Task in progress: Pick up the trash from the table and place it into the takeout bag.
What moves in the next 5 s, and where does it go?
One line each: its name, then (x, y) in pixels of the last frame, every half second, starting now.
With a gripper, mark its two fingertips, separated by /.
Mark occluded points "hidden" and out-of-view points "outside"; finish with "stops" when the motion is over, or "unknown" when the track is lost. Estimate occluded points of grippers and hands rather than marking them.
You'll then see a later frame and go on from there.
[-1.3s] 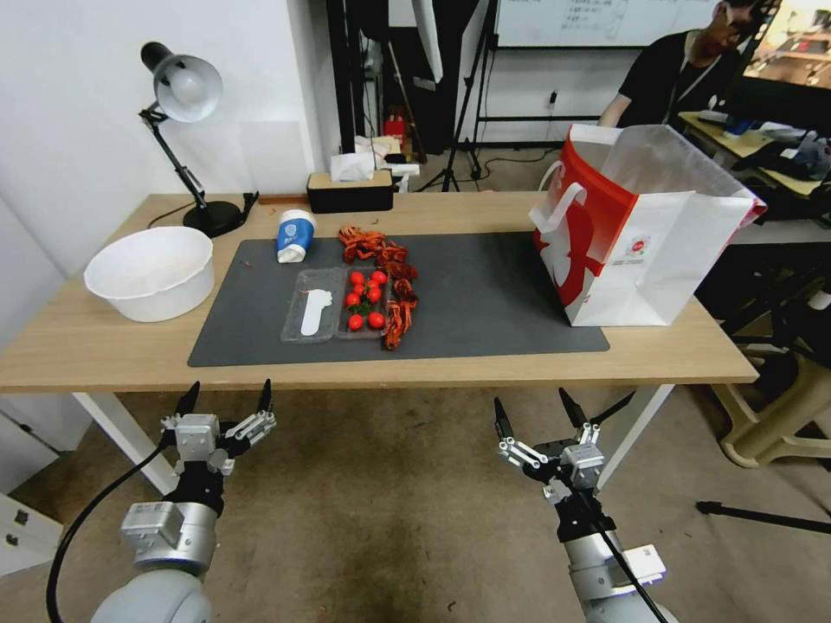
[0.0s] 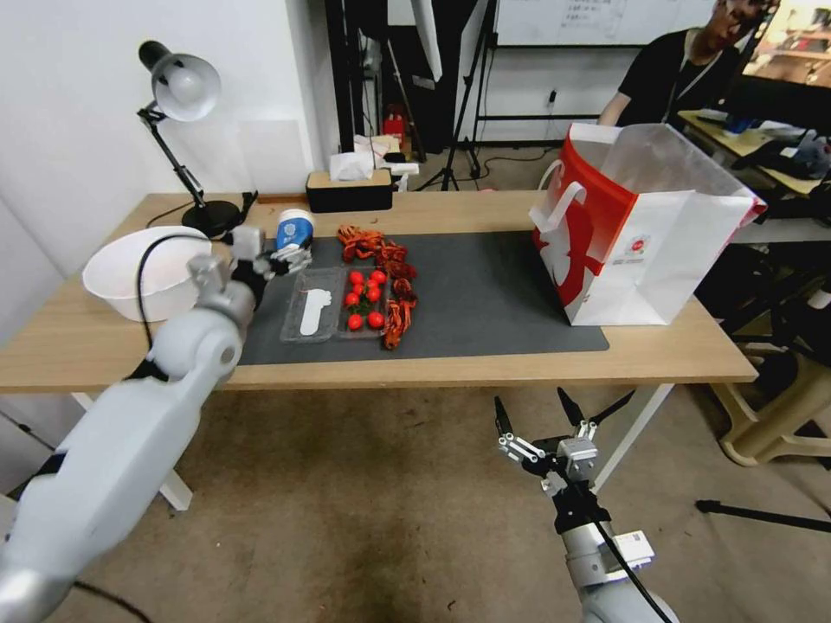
blue and white paper cup: (295, 235) (295, 235) (295, 235) (295, 234) (295, 231) (327, 184) (493, 87) (629, 86) (661, 151) (635, 197) hidden
robot's left gripper: (262, 232)/(313, 234) (291, 221)/(337, 223) (270, 230)/(315, 232) (266, 234)/(311, 236) (282, 243)/(311, 241) (307, 218)/(315, 217) (487, 89)/(492, 90) (682, 110)/(688, 112) (675, 120)/(696, 130) (614, 138)/(668, 165) (550, 137)/(608, 163)
robot's right gripper: (560, 388)/(500, 397) (574, 392)/(513, 399) (575, 394)/(514, 401) (576, 394)/(515, 401) (576, 395)/(515, 402) (575, 395)/(515, 402) (576, 397)/(515, 403) (585, 401)/(523, 406) (585, 402)/(524, 407) (580, 405)/(520, 410) (574, 404)/(514, 410)

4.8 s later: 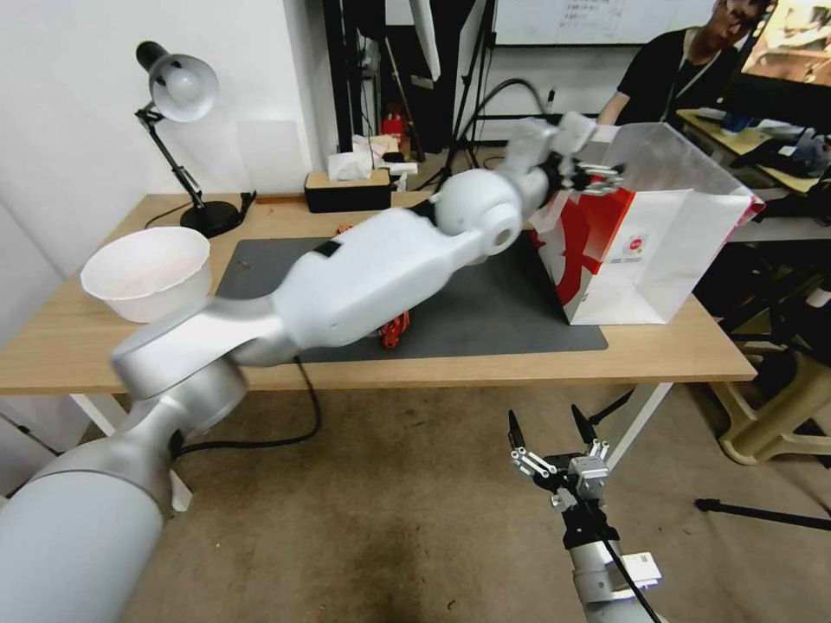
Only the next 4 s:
robot's left gripper: (592, 134)/(653, 161) (429, 160)/(484, 181) (277, 266)/(334, 278) (222, 303)/(287, 307) (159, 372)/(234, 366) (187, 412)/(257, 407) stops
robot's right gripper: (573, 403)/(513, 409) (574, 402)/(513, 409) (566, 402)/(504, 410) (553, 403)/(490, 412) (546, 402)/(482, 413) (551, 387)/(491, 397) stops

